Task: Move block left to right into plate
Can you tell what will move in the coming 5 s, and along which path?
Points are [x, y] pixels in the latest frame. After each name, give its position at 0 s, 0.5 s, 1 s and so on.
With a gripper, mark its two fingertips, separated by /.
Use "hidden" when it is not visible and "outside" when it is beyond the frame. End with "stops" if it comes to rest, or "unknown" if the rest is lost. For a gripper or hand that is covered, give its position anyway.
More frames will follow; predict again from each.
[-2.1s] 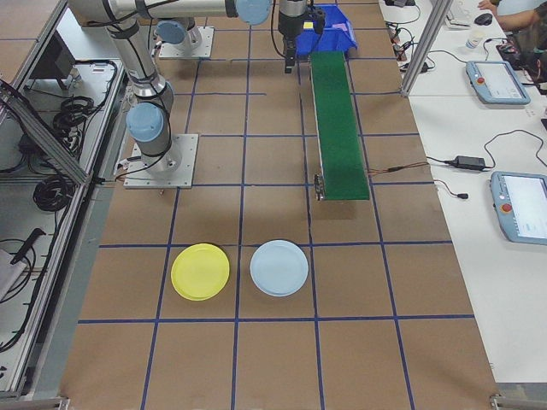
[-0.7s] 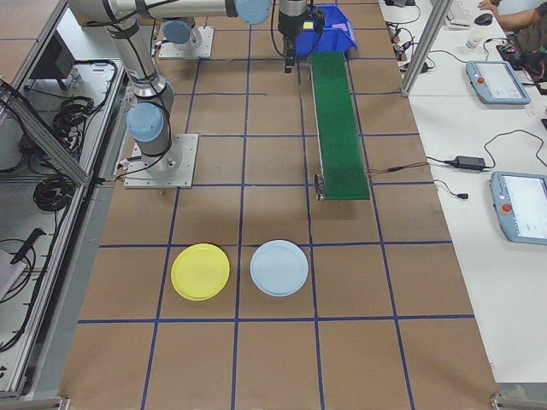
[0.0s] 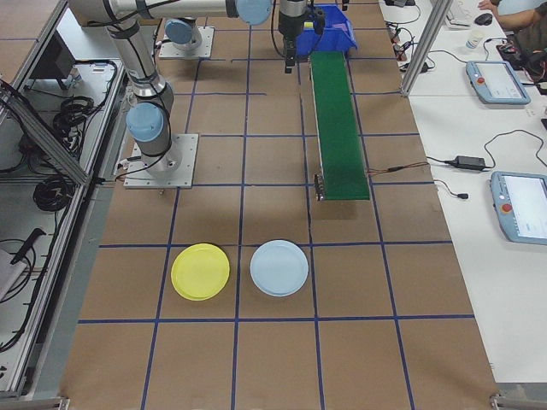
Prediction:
purple block: hidden hidden hidden hidden hidden [340, 14] [339, 7] [334, 28] [328, 51] [327, 62] [328, 67]
right gripper: [344, 10]/[345, 5] [348, 19]/[348, 13] [351, 28]/[351, 21] [350, 27]/[349, 20] [347, 23]/[346, 16] [344, 20]/[344, 12] [340, 14]/[340, 6] [334, 34]/[335, 25] [328, 56]/[329, 47] [326, 53]/[326, 44] [326, 39]/[326, 31]

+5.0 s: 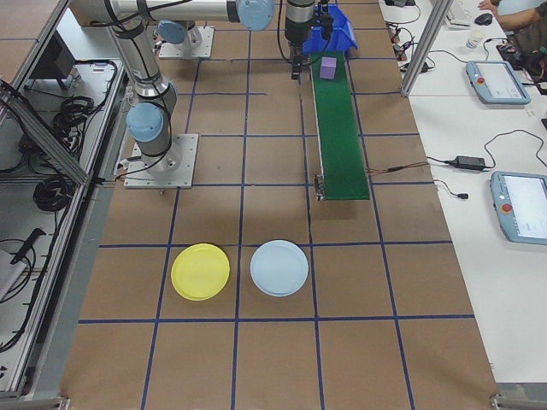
purple block: [328, 67] hidden hidden hidden hidden hidden hidden hidden hidden [335, 122] [335, 126]
yellow block: hidden hidden [307, 27] [307, 27] [307, 27] [309, 24] [312, 19] [317, 29] [321, 41] [326, 53] [327, 59]
left gripper: [296, 79]/[297, 72] [317, 111]/[321, 103] [331, 134]/[334, 125] [338, 146]/[340, 136] [343, 155]/[344, 144] [345, 160]/[345, 148] stops
right gripper: [326, 39]/[326, 31] outside [307, 24]/[308, 17] [307, 25]/[308, 19] [306, 27]/[308, 21] [308, 27]/[310, 19] [312, 24]/[313, 16] [316, 34]/[317, 26] [320, 46]/[322, 37] [325, 58]/[326, 49] outside

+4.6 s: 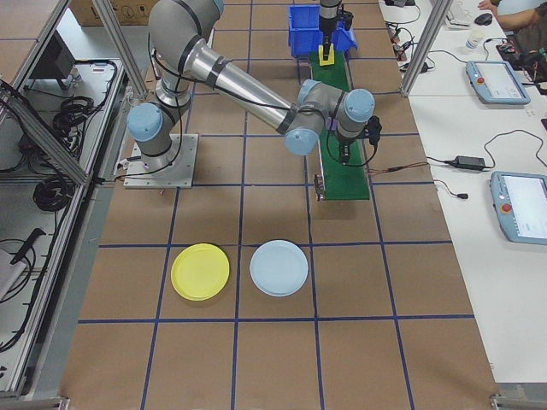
purple block: [335, 122] [335, 127] [336, 132] [336, 138] [337, 145] [338, 150] [331, 161] [324, 173] [305, 213] [291, 242] [285, 255]
yellow block: [327, 55] [328, 60] [329, 66] [329, 71] [330, 76] [331, 79] [332, 86] [333, 93] [334, 99] [334, 105] [335, 108]
left gripper: [344, 163]/[344, 151] [344, 162]/[344, 151] [344, 162]/[344, 150] [344, 161]/[344, 149] [344, 162]/[344, 148] [345, 163]/[344, 148] [336, 172]/[337, 157] [327, 184]/[330, 168] [311, 224]/[312, 208] [297, 254]/[297, 237] [289, 267]/[289, 250]

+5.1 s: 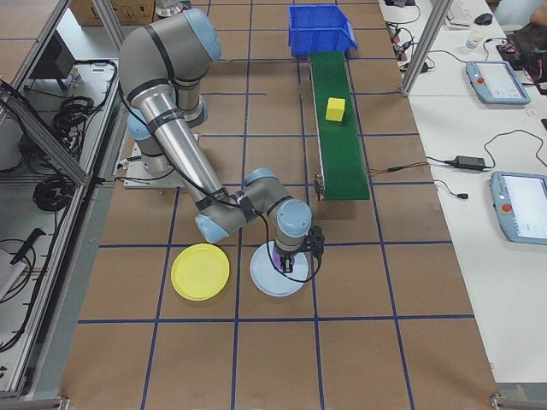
yellow block: [335, 109] [336, 117] [336, 124] [337, 131] [338, 139] [339, 146] [340, 151] [323, 172] [304, 196] [285, 219] [250, 238]
left gripper: [286, 271]/[286, 254] [305, 239]/[305, 223] [323, 208]/[324, 192] [342, 176]/[343, 161] [344, 166]/[346, 150] [344, 161]/[347, 144] [344, 163]/[347, 147] [327, 184]/[330, 168] [309, 208]/[310, 191] [290, 231]/[291, 214] [250, 252]/[254, 234]

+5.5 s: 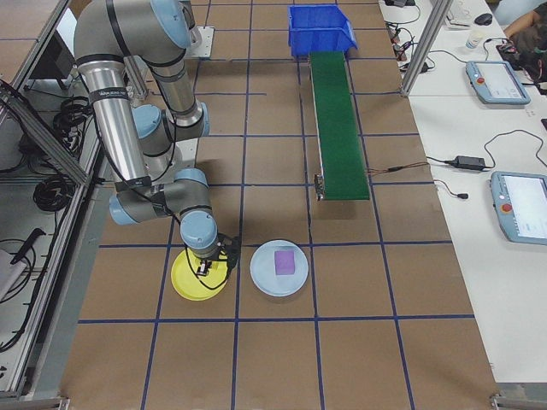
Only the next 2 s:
left gripper: [202, 273]/[210, 255] [199, 277]/[209, 255] [221, 260]/[229, 243] [257, 195]/[263, 182] [291, 126]/[296, 117]

